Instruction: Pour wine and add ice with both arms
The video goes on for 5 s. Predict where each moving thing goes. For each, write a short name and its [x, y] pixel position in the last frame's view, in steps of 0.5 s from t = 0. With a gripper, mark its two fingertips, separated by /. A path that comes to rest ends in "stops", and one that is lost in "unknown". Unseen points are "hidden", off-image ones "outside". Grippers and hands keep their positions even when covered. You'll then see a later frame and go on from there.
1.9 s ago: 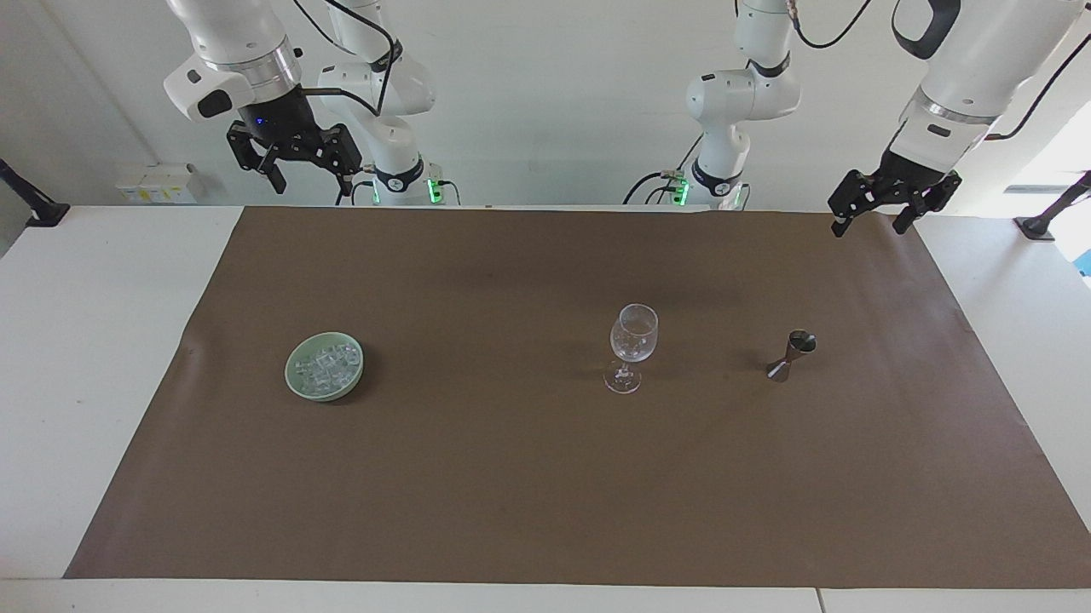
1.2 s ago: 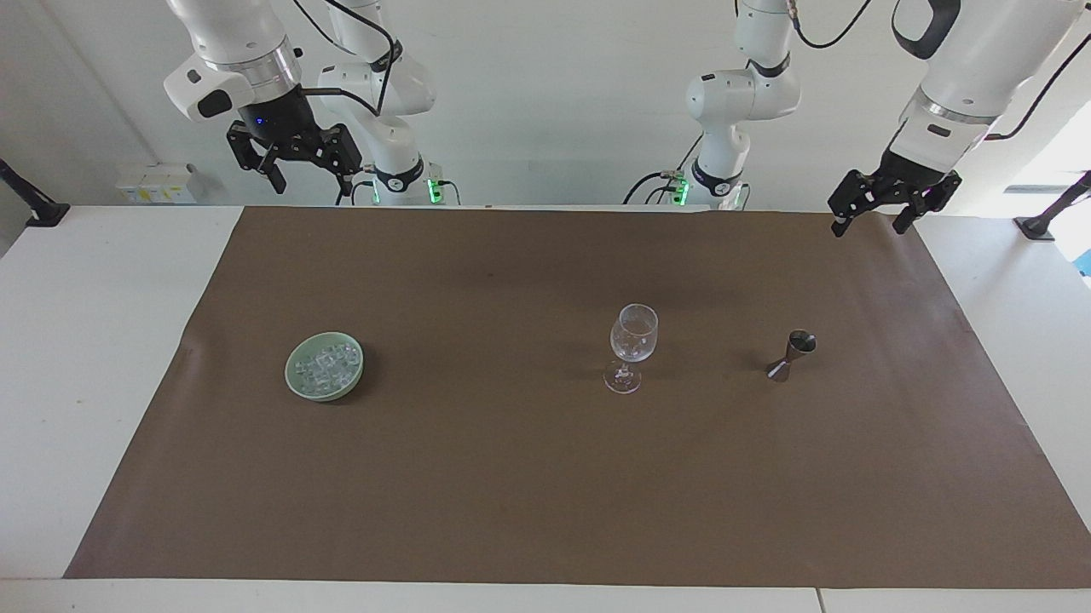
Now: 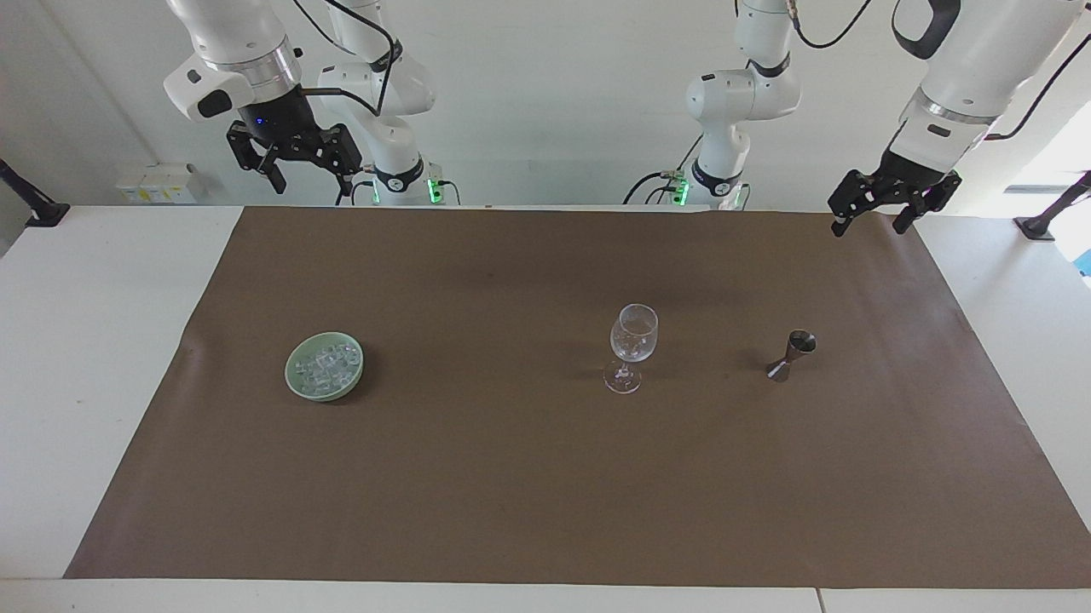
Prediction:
robot's left gripper: [839, 232]/[896, 229] [838, 232]/[895, 229] [836, 231]/[892, 228] [833, 241]/[884, 236] [843, 269]/[881, 255] [844, 283]/[865, 261] [854, 287]/[860, 258] [862, 291]/[847, 254] [857, 306]/[826, 270] [857, 319]/[816, 287] [864, 335]/[818, 310]

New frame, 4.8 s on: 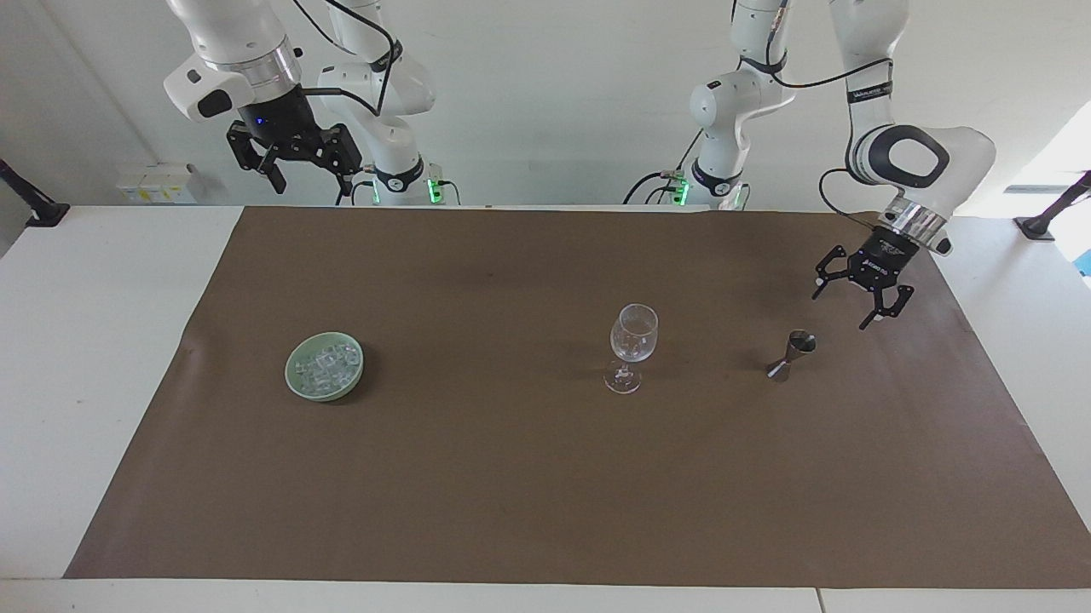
metal jigger: [791, 356] [791, 356] [791, 356] [791, 356] [791, 356] [791, 356] [791, 356] [791, 356] [796, 358] [794, 356] [767, 336]
robot's left gripper: [862, 328]/[817, 301] [853, 346]/[806, 322] [832, 356]/[786, 334] [824, 362]/[778, 341] [819, 366]/[772, 346] [816, 371]/[770, 350] [804, 373]/[777, 361] [795, 371]/[784, 366] [798, 374]/[787, 369] [805, 378]/[793, 373] [775, 354]/[763, 349]

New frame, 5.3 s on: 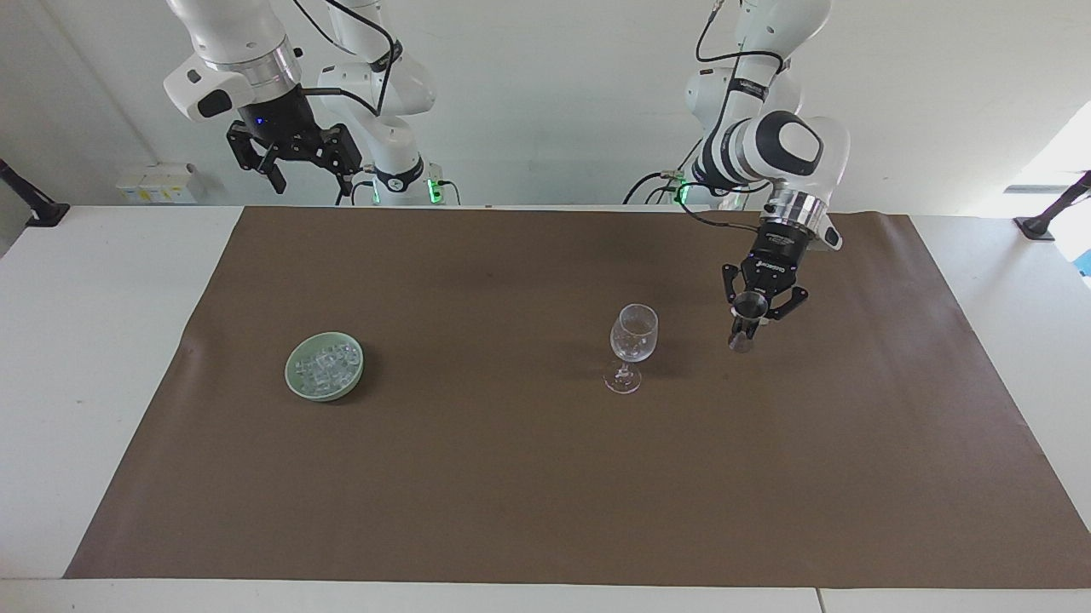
metal jigger: [747, 320] [704, 303] [694, 306] [677, 308] [677, 313] [674, 316] [674, 317] [676, 317] [673, 320] stops
robot's left gripper: [752, 340]/[740, 335] [712, 322]/[699, 318] [702, 324]/[690, 321] [683, 325]/[673, 322] [682, 328]/[673, 326] [678, 332]/[672, 330] [678, 333]/[673, 331] [680, 332]/[677, 331] [675, 335]/[673, 334] stops

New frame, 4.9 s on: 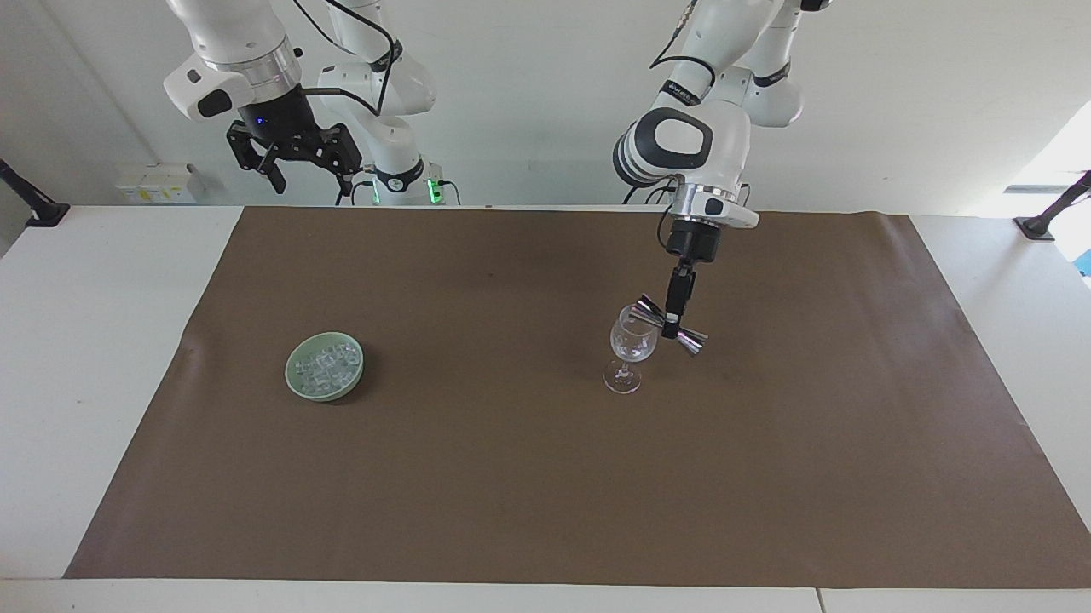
metal jigger: [668, 325] [669, 325] [672, 325] [672, 325] [672, 325] [672, 325] [672, 325] [679, 327] [686, 325] [695, 321] [711, 319]
robot's left gripper: [670, 340]/[670, 340] [671, 340]/[672, 340] [673, 340]/[676, 341] [673, 340]/[676, 340] [673, 340]/[676, 340] [674, 340]/[676, 340] [673, 340]/[676, 340] [679, 342]/[678, 341] [692, 341]/[686, 339] [701, 335]/[691, 333] [724, 339]/[711, 337]

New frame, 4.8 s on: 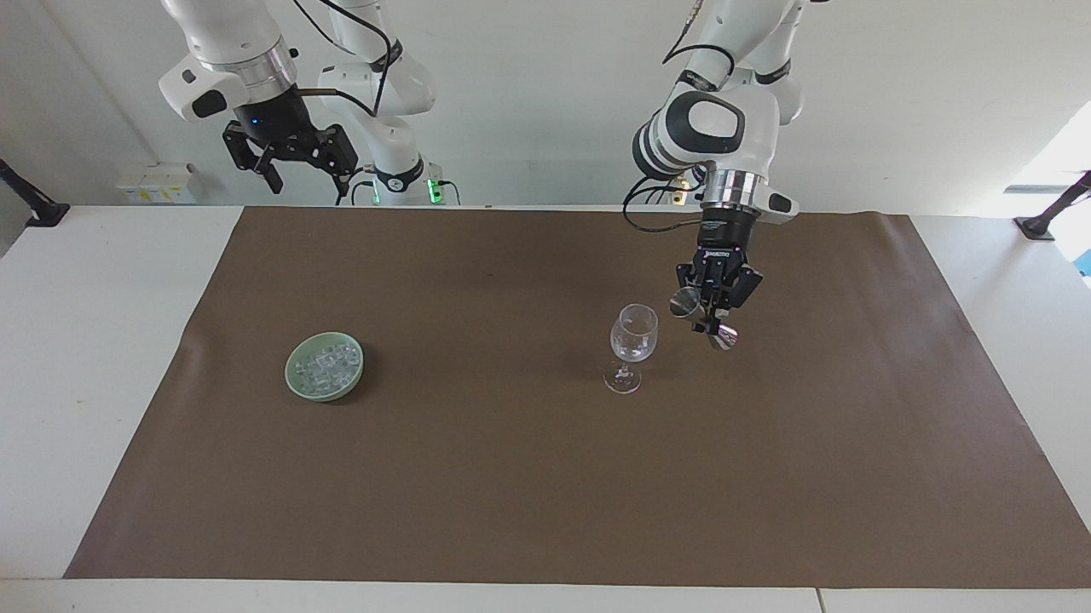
metal jigger: [702, 318] [726, 320] [765, 325] [769, 327] [777, 329] [784, 328] [795, 324] [802, 327] [817, 333] [817, 343] [802, 350]
robot's left gripper: [714, 336]/[702, 334] [738, 340]/[725, 338] [778, 343]/[764, 341] [784, 345]/[770, 343] [786, 348]/[772, 346] [799, 346]/[785, 343] [803, 342]/[789, 338] [810, 345]/[797, 339] [818, 347]/[806, 341] [825, 359]/[814, 353] [800, 368]/[790, 361]
robot's right gripper: [280, 189]/[342, 192] [280, 189]/[342, 192] [280, 189]/[342, 192] [267, 221]/[327, 224] [280, 268]/[334, 271] [293, 321]/[343, 324] [294, 352]/[339, 355] [304, 354]/[340, 356] [305, 361]/[337, 363] [309, 364]/[338, 365] [317, 364]/[330, 365]

